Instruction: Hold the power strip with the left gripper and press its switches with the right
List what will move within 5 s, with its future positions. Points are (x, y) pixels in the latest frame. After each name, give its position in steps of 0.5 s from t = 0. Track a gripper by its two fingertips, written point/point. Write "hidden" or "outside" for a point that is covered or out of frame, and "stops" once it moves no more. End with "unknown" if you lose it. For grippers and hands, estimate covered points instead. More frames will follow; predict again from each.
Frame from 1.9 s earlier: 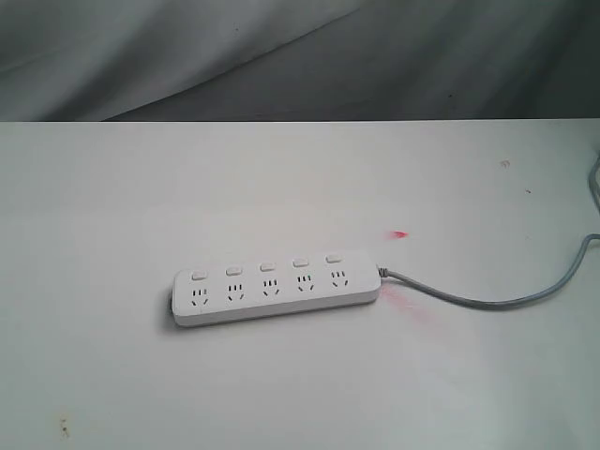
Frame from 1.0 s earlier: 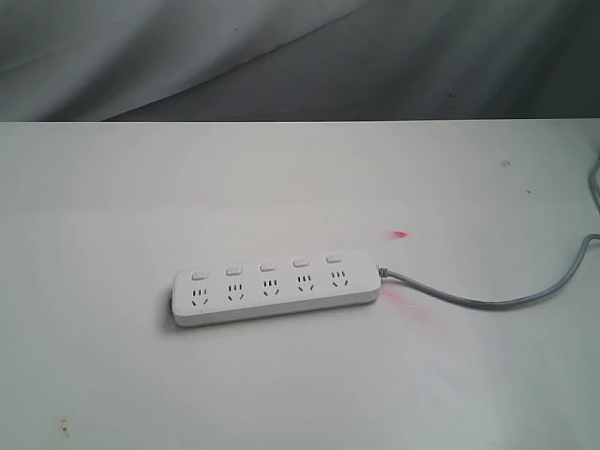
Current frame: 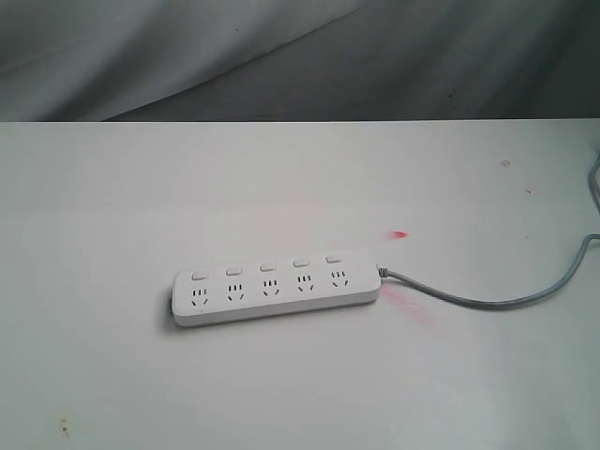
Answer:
robot's left gripper: outside outside outside (87, 279)/(87, 279) (120, 249)/(126, 262) (135, 240)/(164, 310) (162, 251)/(178, 324) (172, 247)/(188, 313) (177, 268)/(188, 333) (175, 269)/(185, 335) (173, 271)/(183, 318)

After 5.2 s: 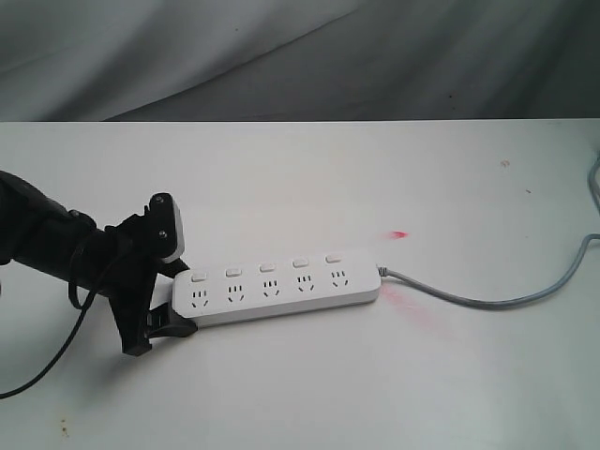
robot's right gripper: outside outside outside outside outside (460, 135)/(460, 135) (322, 171)/(322, 171) (259, 204)/(259, 204) (231, 220)/(231, 220) (219, 243)/(228, 214) (201, 264)/(212, 231)

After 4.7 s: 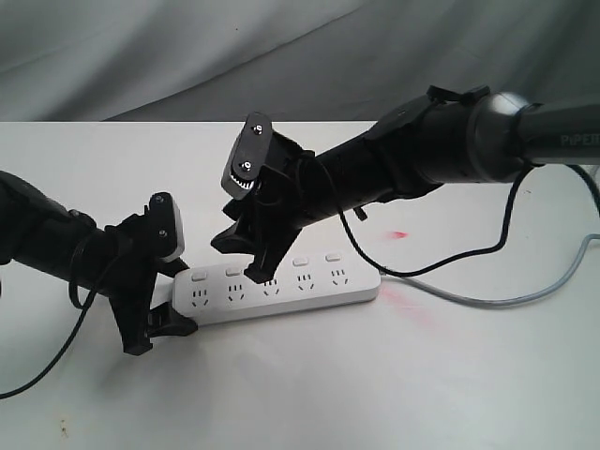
robot's right gripper: (217, 248)/(227, 215) (195, 263)/(206, 230) (187, 269)/(197, 237) (192, 266)/(202, 234) (192, 270)/(202, 237) (193, 274)/(202, 241) (194, 274)/(203, 241) (193, 273)/(203, 241) (192, 277)/(202, 245) (201, 274)/(210, 243) (195, 279)/(205, 247)

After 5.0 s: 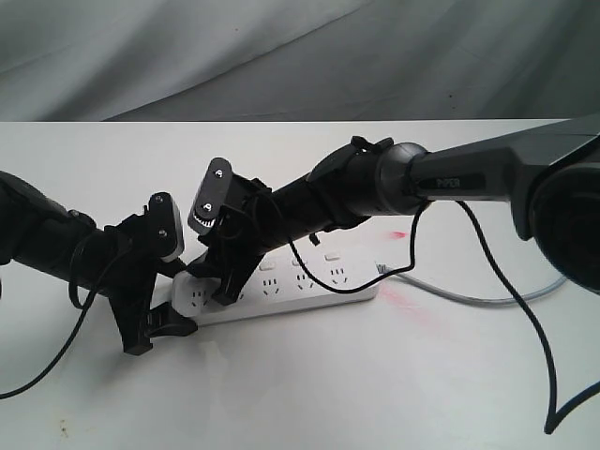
robot's right gripper: (195, 279)/(205, 247) (189, 281)/(199, 250) (178, 265)/(187, 231) (215, 247)/(222, 216) (229, 263)/(236, 232) (225, 269)/(232, 237) (225, 269)/(232, 238) (226, 272)/(233, 242) (231, 270)/(238, 240) (236, 267)/(243, 237) (226, 275)/(234, 246)

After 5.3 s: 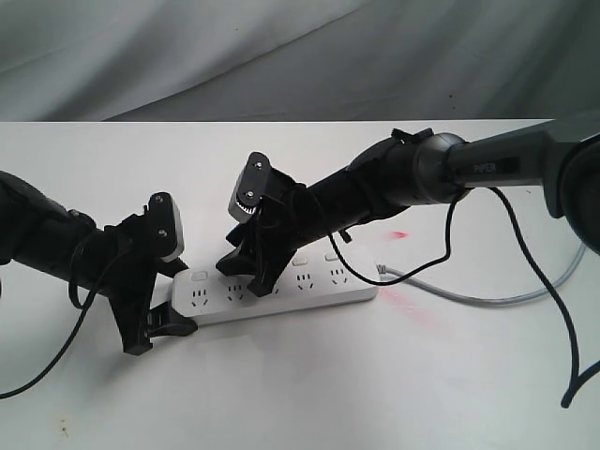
robot's right gripper: (227, 274)/(236, 245) (228, 277)/(237, 248) (231, 275)/(240, 247) (238, 272)/(247, 244) (234, 235)/(241, 204) (257, 245)/(263, 215) (262, 263)/(269, 234) (261, 260)/(268, 231) (266, 262)/(274, 234) (268, 266)/(277, 239) (265, 261)/(274, 234)

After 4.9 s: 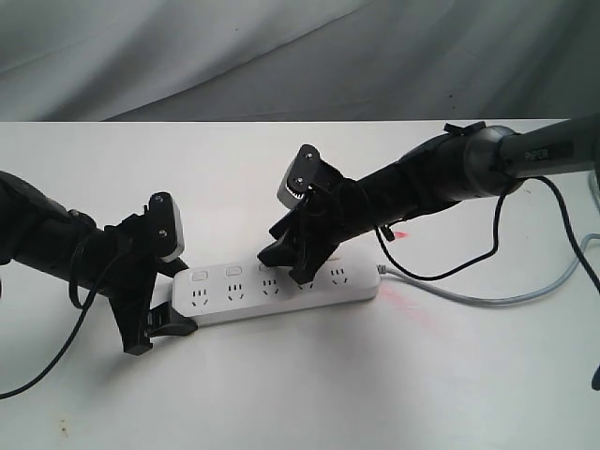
robot's right gripper: (266, 264)/(276, 238) (262, 230)/(270, 200) (291, 240)/(300, 213) (295, 251)/(303, 224) (296, 252)/(304, 225) (294, 260)/(302, 233) (299, 259)/(308, 233) (296, 266)/(306, 241) (299, 264)/(309, 240) (299, 267)/(309, 244) (302, 255)/(312, 230)

